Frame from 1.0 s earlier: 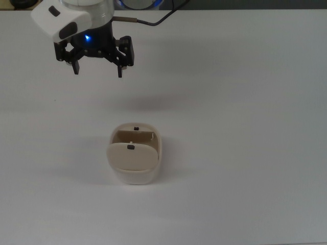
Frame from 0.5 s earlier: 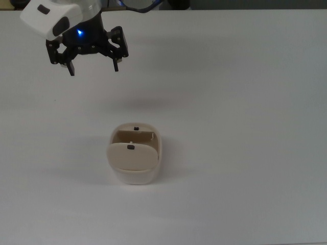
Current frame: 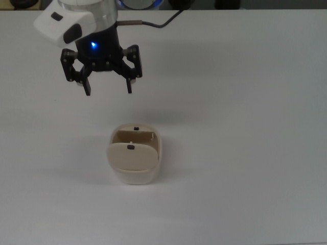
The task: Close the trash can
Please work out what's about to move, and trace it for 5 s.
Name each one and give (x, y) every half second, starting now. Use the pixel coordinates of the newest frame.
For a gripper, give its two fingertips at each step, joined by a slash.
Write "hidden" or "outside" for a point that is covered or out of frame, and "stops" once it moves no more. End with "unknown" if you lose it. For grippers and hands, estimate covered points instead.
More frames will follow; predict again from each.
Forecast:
beige trash can lid: (133, 157) (133, 157) (133, 157) (133, 157) (133, 154) (134, 148) stops
gripper: (91, 94)/(128, 92) (103, 111)/(124, 110) (123, 131)/(124, 131) (127, 148)/(127, 148) (127, 153)/(128, 153) (134, 139)/(134, 139) (135, 137)/(135, 137) stops

